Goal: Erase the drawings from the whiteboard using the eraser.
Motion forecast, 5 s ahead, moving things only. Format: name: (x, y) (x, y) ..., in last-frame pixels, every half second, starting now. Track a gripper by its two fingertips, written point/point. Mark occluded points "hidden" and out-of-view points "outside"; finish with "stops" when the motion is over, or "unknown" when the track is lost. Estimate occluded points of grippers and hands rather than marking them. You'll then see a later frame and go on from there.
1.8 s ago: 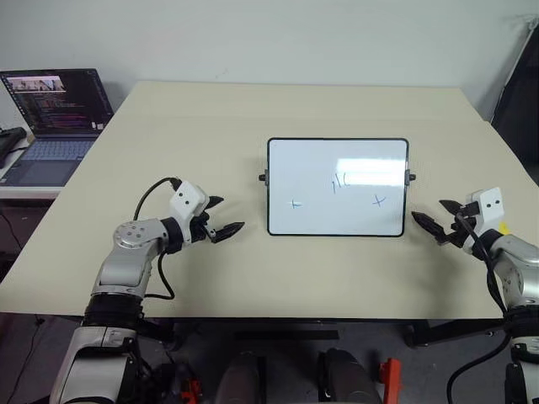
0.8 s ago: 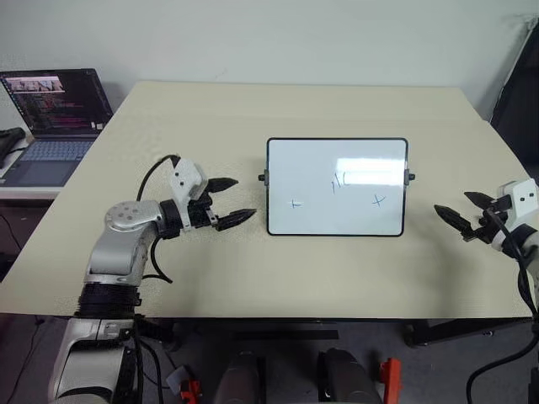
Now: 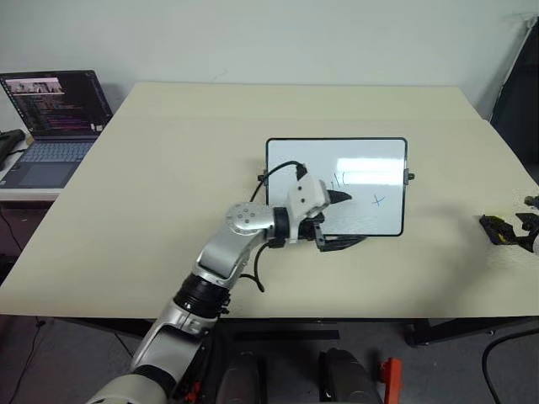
yellow and black eraser: (497, 230) (497, 230) (497, 230) (492, 206) (487, 183) (426, 150) (354, 152) (305, 172) (297, 189) (293, 210) (294, 189)
left gripper: (352, 197)/(368, 237) (364, 208)/(377, 249) (363, 210)/(376, 252) (327, 194)/(341, 234) (291, 178)/(306, 215) (249, 180)/(263, 217) (232, 186)/(246, 223) (228, 195)/(242, 231) (228, 197)/(242, 233) (228, 191)/(241, 230) (227, 191)/(241, 230)
right gripper: (515, 214)/(481, 218) (513, 220)/(480, 220) (498, 224)/(475, 224) (493, 200)/(473, 203) (488, 177)/(472, 182) (428, 141)/(411, 151) (354, 142)/(338, 155) (304, 162)/(292, 176) (296, 180)/(287, 193) (292, 202)/(285, 214) (294, 181)/(286, 193)

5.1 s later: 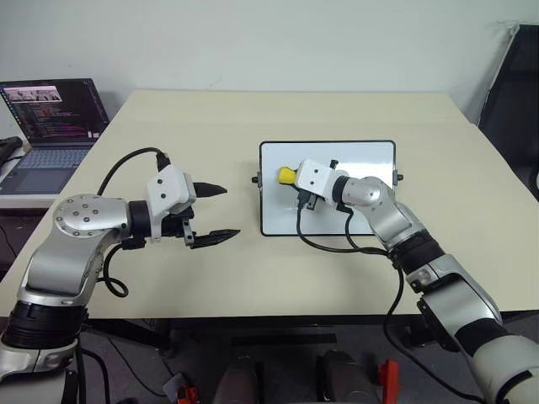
yellow and black eraser: (295, 179) (296, 222) (423, 178) (453, 158) (468, 144) (463, 114) (435, 140) (435, 140) (366, 172) (347, 162) (329, 179)
left gripper: (227, 191)/(241, 231) (225, 193)/(237, 232) (227, 187)/(239, 226) (227, 183)/(239, 223) (228, 180)/(239, 221) (229, 180)/(240, 221) (230, 180)/(241, 221) (230, 178)/(241, 220) (235, 182)/(246, 222) stops
right gripper: (296, 172)/(286, 183) (296, 213)/(287, 226) (422, 168)/(404, 184) (452, 148)/(434, 164) (467, 135)/(449, 150) (463, 104)/(444, 119) (435, 130)/(416, 146) (434, 130)/(415, 146) (366, 164)/(351, 177) (347, 154)/(335, 167) (330, 172)/(319, 183)

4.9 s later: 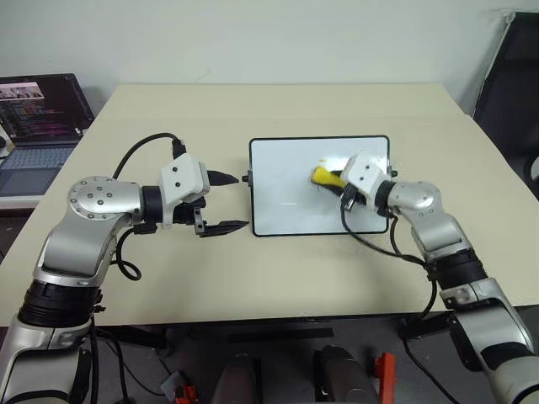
yellow and black eraser: (328, 179) (333, 179) (338, 179) (372, 183) (438, 188) (459, 175) (452, 167) (429, 172) (388, 185) (367, 192) (371, 198)
right gripper: (329, 172)/(318, 183) (334, 171)/(323, 183) (339, 170)/(327, 183) (371, 175)/(359, 188) (437, 179)/(421, 194) (458, 166)/(441, 181) (451, 157)/(433, 173) (428, 163)/(412, 178) (387, 176)/(374, 190) (367, 184)/(356, 197) (371, 190)/(360, 202)

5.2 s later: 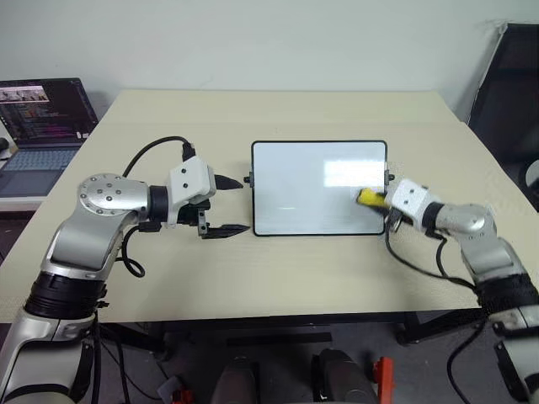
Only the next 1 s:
yellow and black eraser: (375, 200) (385, 194) (468, 217)
left gripper: (244, 186)/(251, 227) (248, 183)/(256, 225) (274, 193)/(278, 235)
right gripper: (375, 193)/(364, 205) (387, 187)/(374, 197) (472, 212)/(457, 217)

